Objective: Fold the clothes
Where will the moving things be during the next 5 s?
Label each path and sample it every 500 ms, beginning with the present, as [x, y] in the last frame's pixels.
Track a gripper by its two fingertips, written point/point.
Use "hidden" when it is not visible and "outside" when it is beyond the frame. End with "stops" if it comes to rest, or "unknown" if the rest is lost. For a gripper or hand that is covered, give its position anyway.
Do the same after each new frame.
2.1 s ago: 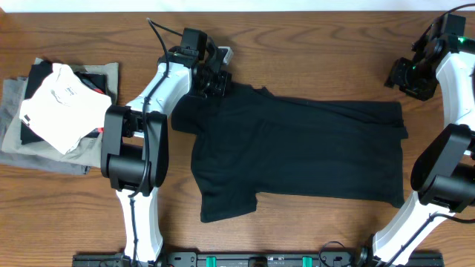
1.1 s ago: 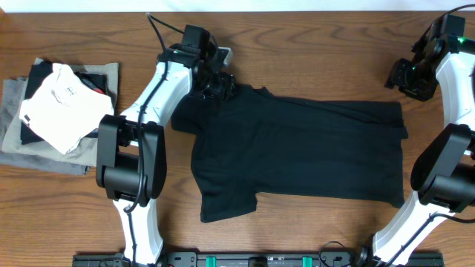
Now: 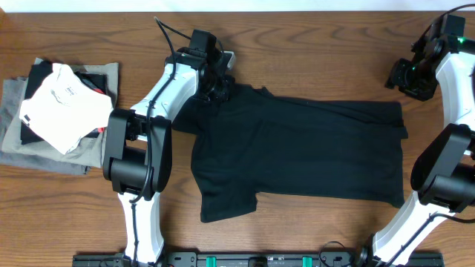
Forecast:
robot's left gripper: [232, 92]/[233, 92] [230, 101]/[230, 101] [223, 111]/[224, 111] [210, 114]/[237, 118] [207, 109]/[233, 114] [209, 112]/[228, 116] [217, 117]/[218, 117] [221, 134]/[222, 134] [217, 156]/[218, 156] [213, 127]/[232, 131] [240, 120]/[259, 125]

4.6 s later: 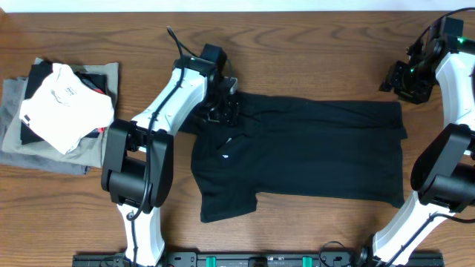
robot's left gripper: [218, 121]/[238, 126] [243, 119]/[262, 125] [253, 121]/[257, 122] [251, 142]/[252, 142] [223, 152]/[242, 156] [227, 139]/[230, 140] [242, 116]/[243, 116] [247, 125]/[249, 126] [228, 145]/[230, 145] [187, 134]/[188, 134] [200, 106]/[202, 106]
robot's right gripper: [381, 88]/[398, 96] [381, 88]/[397, 96] [380, 89]/[397, 96] [380, 90]/[396, 97] [380, 96]/[395, 103] [385, 110]/[385, 110] [374, 127]/[374, 127] [376, 126]/[376, 126] [380, 125]/[380, 125] [386, 134]/[386, 134] [397, 128]/[397, 128]

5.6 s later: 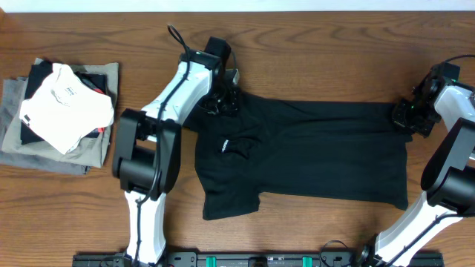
black t-shirt: [286, 146] [283, 144] [273, 138] [263, 132] stops
robot's left gripper: [235, 114]/[238, 114] [232, 107]/[234, 107] [208, 95]/[210, 94] [199, 92]/[203, 92] [197, 92]/[201, 91] [194, 93]/[198, 92] [191, 93]/[195, 93] [182, 92]/[188, 91] [167, 81]/[188, 79] [197, 114]/[221, 112] [210, 114]/[233, 104]
robot's right gripper: [397, 128]/[397, 128] [397, 129]/[397, 129] [399, 120]/[399, 120] [395, 118]/[395, 118] [377, 107]/[377, 107] [375, 111]/[375, 111] [377, 112]/[377, 112] [386, 113]/[386, 113] [391, 117]/[397, 120] [389, 102]/[400, 109] [388, 103]/[398, 109]

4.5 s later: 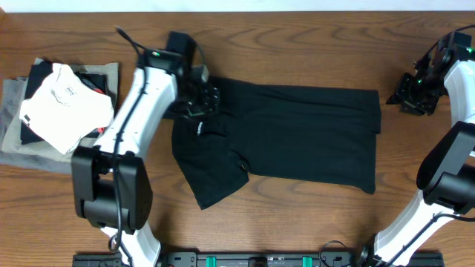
robot's left gripper: [197, 114]/[221, 112] [210, 114]/[233, 104] [213, 120]/[232, 105] [217, 124]/[235, 107] [220, 122]/[230, 112] [223, 126]/[223, 126] [218, 138]/[224, 134] [201, 124]/[212, 121] [197, 121]/[212, 114] [205, 120]/[218, 110] [201, 124]/[213, 113]
robot's right gripper: [389, 102]/[400, 109] [388, 103]/[398, 109] [387, 103]/[398, 109] [388, 103]/[398, 109] [388, 103]/[398, 109] [387, 104]/[398, 110] [388, 104]/[397, 110] [377, 100]/[386, 105] [360, 95]/[369, 98] stops

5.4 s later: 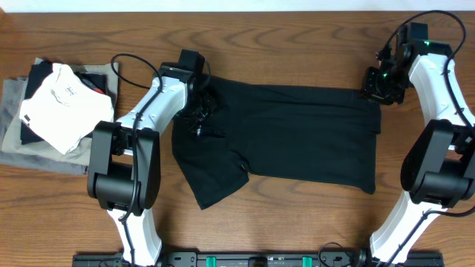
robot's left gripper: [200, 124]/[212, 112] [205, 125]/[206, 124] [194, 131]/[195, 130] [182, 137]/[192, 132] [205, 109]/[221, 106] [199, 114]/[215, 112] [191, 110]/[206, 109] [177, 113]/[192, 110] [168, 96]/[187, 93] [147, 114]/[185, 107] [121, 159]/[161, 141]
robot's right gripper: [360, 96]/[369, 99] [360, 96]/[368, 100] [360, 97]/[369, 100] [359, 105]/[366, 108] [357, 116]/[357, 116] [356, 121]/[356, 121] [358, 122]/[358, 122] [361, 122]/[361, 122] [387, 120]/[389, 121] [389, 111]/[393, 113] [352, 133]/[389, 146]

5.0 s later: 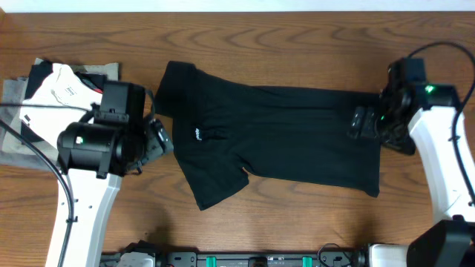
robot's left gripper: [121, 159]/[161, 141] [159, 197]/[187, 172] [179, 208]/[204, 182] [188, 214]/[213, 191] [200, 205]/[207, 199] [201, 205]/[207, 199] [201, 205]/[207, 199] [201, 205]/[207, 199] [204, 202]/[205, 202] [204, 202]/[204, 201] [206, 182]/[207, 182]
robot's right gripper: [352, 133]/[389, 146] [352, 142]/[386, 160] [353, 135]/[384, 153] [353, 136]/[384, 154] [362, 150]/[386, 167] [357, 176]/[376, 196] [359, 185]/[372, 208] [363, 178]/[374, 199] [367, 185]/[369, 189] [374, 204]/[376, 207] [380, 188]/[381, 191]

